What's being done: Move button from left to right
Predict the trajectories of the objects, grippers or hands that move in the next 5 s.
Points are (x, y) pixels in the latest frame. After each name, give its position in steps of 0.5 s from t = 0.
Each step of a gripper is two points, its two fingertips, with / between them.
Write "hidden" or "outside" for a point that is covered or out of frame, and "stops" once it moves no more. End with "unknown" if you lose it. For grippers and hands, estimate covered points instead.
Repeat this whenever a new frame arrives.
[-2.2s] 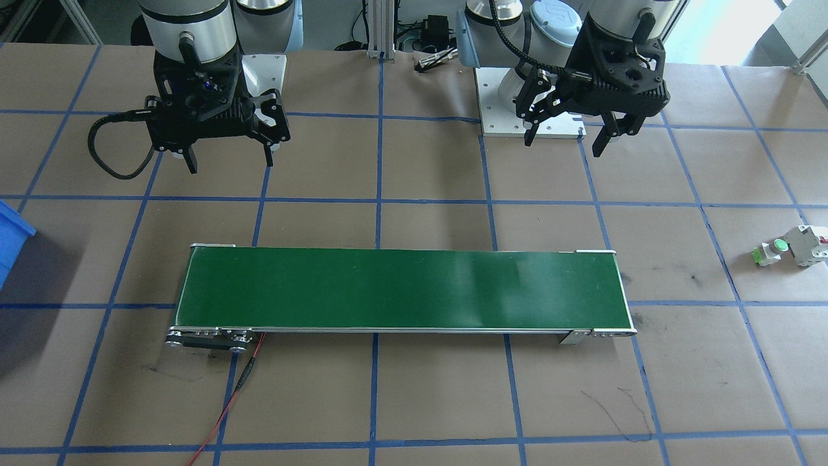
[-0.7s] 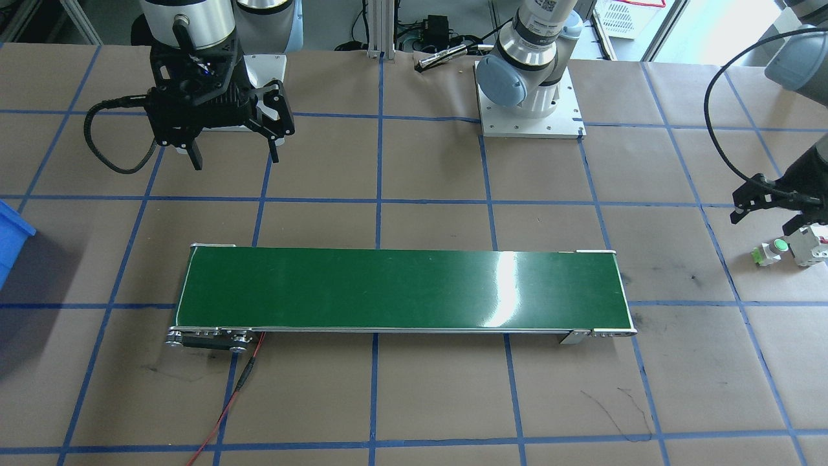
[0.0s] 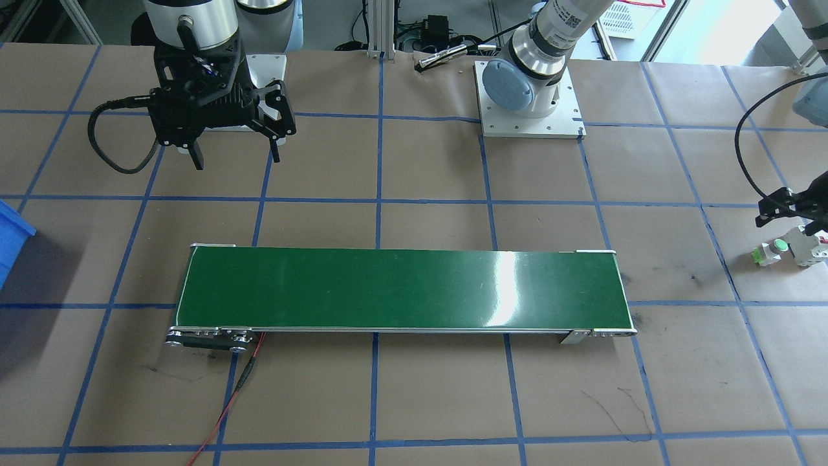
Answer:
green push button: (770, 252) (770, 252) (770, 252) (770, 252) (770, 252) (773, 253) (777, 254) (738, 264) (696, 275) (663, 284) (630, 293)
left gripper: (199, 170)/(277, 162) (202, 176)/(279, 168) (202, 177)/(278, 170) (201, 177)/(277, 170) (199, 177)/(276, 171) (199, 177)/(276, 171) (199, 177)/(276, 171) (187, 177)/(265, 172) (178, 176)/(257, 173) (190, 179)/(268, 173) (202, 181)/(278, 173)
right gripper: (759, 227)/(810, 236) (758, 238)/(807, 245) (757, 245)/(803, 251) (757, 249)/(798, 256) (756, 254)/(794, 261) (761, 254)/(795, 261) (767, 254)/(798, 260) (726, 264)/(758, 268) (683, 275)/(716, 278) (652, 284)/(683, 288) (620, 293)/(650, 298)

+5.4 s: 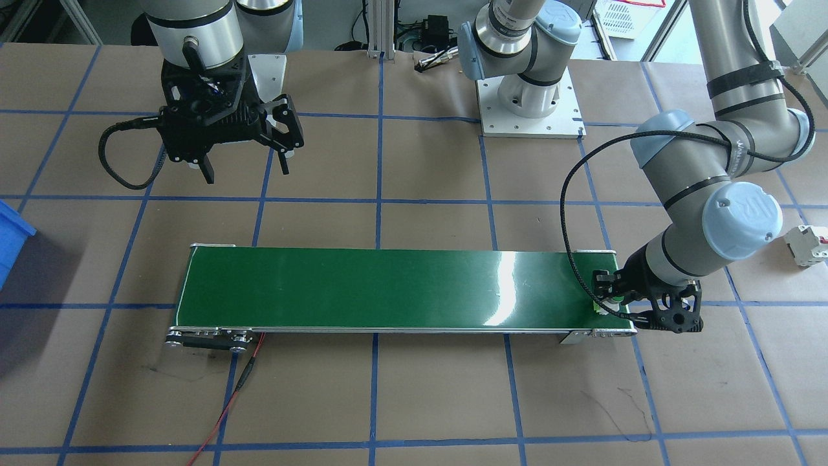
green push button: (605, 300) (581, 300) (556, 299) (530, 299) (498, 298) (467, 298) (440, 298) (415, 298) (389, 298) (362, 297) (334, 297)
left gripper: (211, 183)/(286, 173) (212, 190)/(286, 181) (213, 198)/(287, 189) (213, 214)/(285, 204) (212, 247)/(278, 235) (211, 280)/(270, 267) (215, 298)/(272, 283) (217, 303)/(274, 287) (218, 306)/(275, 289) (219, 307)/(277, 292) (221, 309)/(279, 296)
right gripper: (596, 299)/(626, 306) (583, 271)/(627, 278) (570, 242)/(628, 249) (561, 221)/(628, 229) (560, 214)/(627, 223) (559, 207)/(626, 218) (559, 203)/(625, 215) (561, 201)/(628, 213) (565, 200)/(632, 211) (568, 201)/(635, 212) (571, 203)/(638, 212)

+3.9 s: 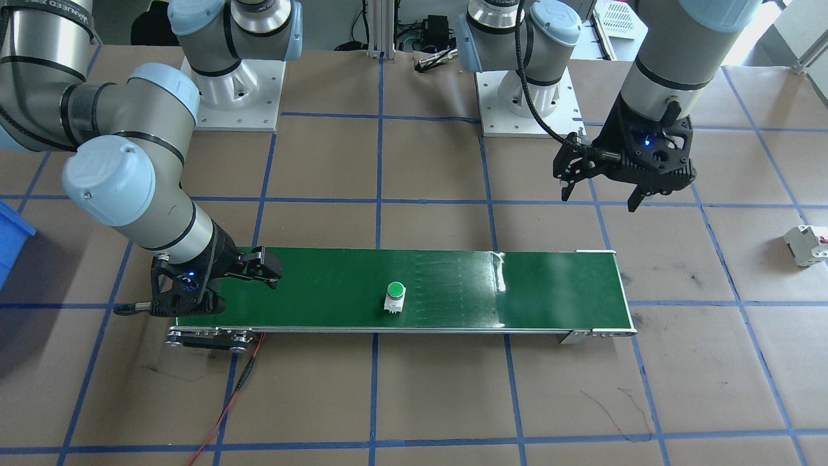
green push button: (395, 298) (367, 297) (339, 297) (311, 297) (281, 297) (250, 301) (216, 312) (181, 322) (162, 328) hidden hidden
left gripper: (217, 306)/(274, 289) (219, 307)/(276, 292) (221, 309)/(279, 295) (226, 312)/(283, 300) (234, 318)/(291, 307) (227, 323)/(280, 313) (193, 329)/(240, 319) (159, 336)/(200, 325) (140, 339)/(177, 329) outside outside
right gripper: (564, 199)/(631, 211) (567, 201)/(635, 212) (570, 203)/(638, 212) (570, 199)/(637, 208) (566, 192)/(634, 201) (564, 183)/(631, 192) (564, 171)/(631, 179) (564, 158)/(630, 166) (563, 151)/(629, 159) stops

